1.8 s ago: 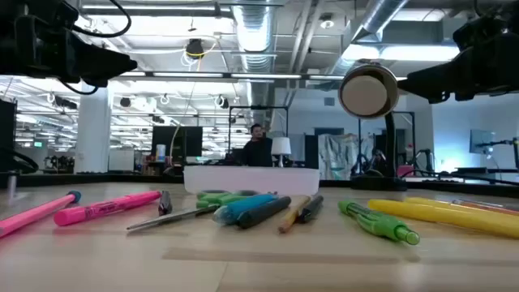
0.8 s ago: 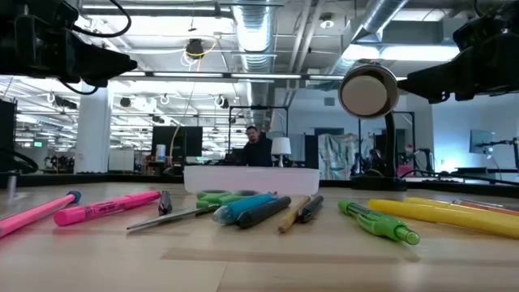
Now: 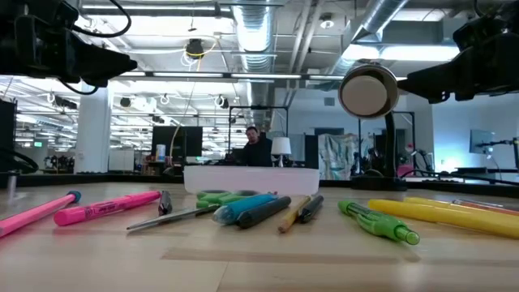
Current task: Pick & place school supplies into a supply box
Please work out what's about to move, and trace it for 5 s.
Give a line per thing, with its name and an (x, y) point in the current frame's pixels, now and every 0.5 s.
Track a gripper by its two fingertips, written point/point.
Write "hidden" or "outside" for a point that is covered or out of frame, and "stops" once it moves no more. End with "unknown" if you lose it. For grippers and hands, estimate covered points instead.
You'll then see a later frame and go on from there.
robot's left gripper: (136, 65)/(129, 61) (136, 65)/(129, 61) (132, 53)/(123, 46) (133, 65)/(124, 56) (126, 56)/(113, 46) (130, 23)/(117, 14) outside (164, 6)/(157, 0) (170, 46)/(156, 41) (128, 94)/(111, 91) (95, 170)/(71, 174)
robot's right gripper: (407, 79)/(398, 85) (407, 79)/(398, 85) (406, 68)/(397, 82) (403, 66)/(396, 84) (402, 64)/(396, 81) (409, 29)/(399, 48) outside/(403, 8) (372, 2)/(363, 15) outside/(329, 6) outside outside

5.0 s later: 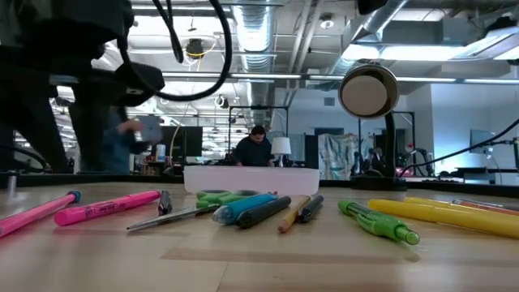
pink pencil with blue eraser: (36, 214) (34, 215) (32, 217) (31, 218) (63, 209) (124, 171) (185, 132) (220, 127) (239, 143) hidden hidden
pink highlighter: (107, 208) (107, 208) (107, 208) (107, 208) (139, 204) stops
robot's left gripper: (95, 170)/(71, 174) (79, 176)/(50, 179) (64, 214)/(33, 219) (51, 223)/(30, 227) (44, 225)/(39, 226) (52, 198)/(51, 198) (158, 133)/(157, 133) (242, 125)/(242, 126) (251, 144)/(251, 144) (242, 159)/(243, 160) (244, 155)/(245, 158)

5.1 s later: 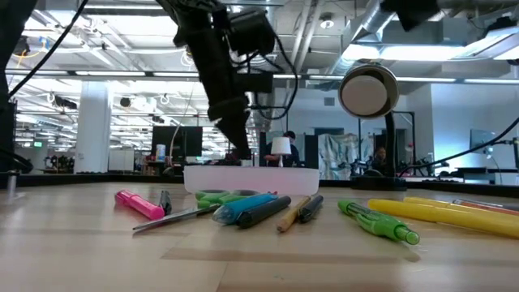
gray pen: (492, 206) (492, 206) (492, 206) (492, 206) (502, 206) (507, 206) (502, 206) (497, 207) (495, 206) stops
robot's left gripper: (249, 150)/(249, 153) (233, 118)/(228, 120) (208, 91)/(202, 96) (202, 91)/(196, 96) (200, 91)/(193, 97) (197, 93)/(191, 98) (192, 91)/(185, 97) (177, 92)/(168, 98) stops
robot's right gripper: outside/(382, 11) (436, 128)/(431, 139) (469, 180)/(478, 182) (496, 208)/(506, 204) outside outside outside outside outside outside outside

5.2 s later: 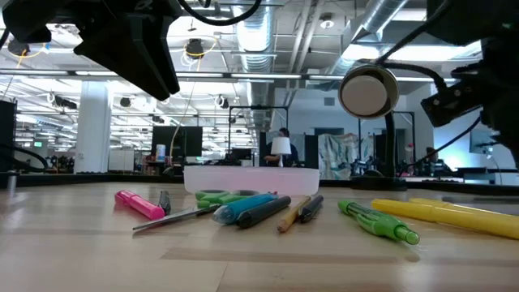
gray pen: (497, 201) (467, 167) (340, 141) (296, 137) (264, 132) (259, 149) hidden hidden hidden hidden hidden
robot's left gripper: (176, 92)/(167, 97) (175, 92)/(166, 98) (171, 93)/(162, 98) (155, 89)/(146, 95) (155, 89)/(145, 95) (148, 90)/(138, 95) (140, 110)/(123, 117) (153, 168)/(134, 177) (152, 188)/(129, 194) (150, 206)/(127, 212) (129, 214)/(107, 217)
robot's right gripper: outside (469, 165)/(469, 165) (324, 142)/(324, 142) (287, 133)/(287, 133) (264, 137)/(264, 137) (262, 155)/(264, 155) (264, 130)/(264, 131) (295, 70)/(287, 75) (365, 23)/(352, 33) outside outside

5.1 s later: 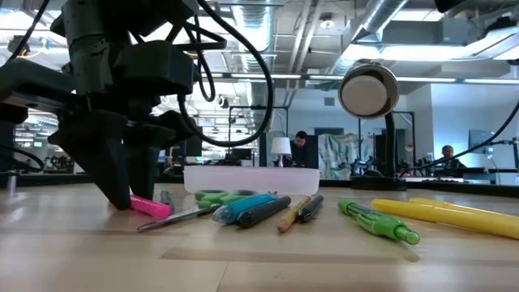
pink highlighter: (139, 204) (112, 203) (91, 193) (129, 164) (212, 134) (249, 129) (247, 164) (245, 183) stops
green-handled scissors: (202, 208) (213, 207) stops
black pen: (167, 203) (182, 201) stops
robot's left gripper: (124, 215)/(106, 217) (79, 224)/(71, 225) (67, 204)/(63, 204) (131, 155)/(129, 156) (232, 116)/(232, 116) (255, 129)/(255, 129) (249, 135)/(252, 136) (241, 131)/(238, 134) (220, 103)/(212, 109) (204, 77)/(195, 84) (201, 77)/(193, 83)
robot's right gripper: outside outside outside outside/(419, 3) outside/(418, 2) (436, 23)/(415, 32) (432, 20)/(413, 31) (427, 79)/(423, 91) (431, 153)/(436, 159) (423, 199)/(429, 202) (438, 208)/(442, 211)

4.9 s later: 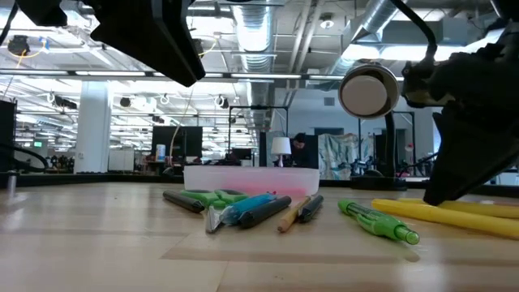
yellow highlighter: (465, 208) (472, 208) (481, 208) (480, 207) (479, 207) (478, 207) (465, 205) (414, 179) (308, 120) (270, 128) hidden
robot's left gripper: (201, 77)/(193, 83) (201, 78)/(192, 84) (199, 79)/(190, 85) (199, 78)/(191, 85) (200, 78)/(191, 85) (184, 86)/(175, 93) (146, 92)/(134, 99) (128, 81)/(116, 90) (112, 71)/(100, 79) (100, 58)/(86, 65) (101, 57)/(88, 64)
robot's right gripper: (431, 205)/(436, 207) (459, 216)/(457, 216) (489, 200)/(482, 198) (517, 220)/(506, 214) (503, 219)/(498, 216) (493, 215)/(491, 214) (466, 211)/(465, 211) (420, 185)/(419, 185) (290, 112)/(290, 112) (264, 141)/(265, 141) (268, 159)/(270, 159)

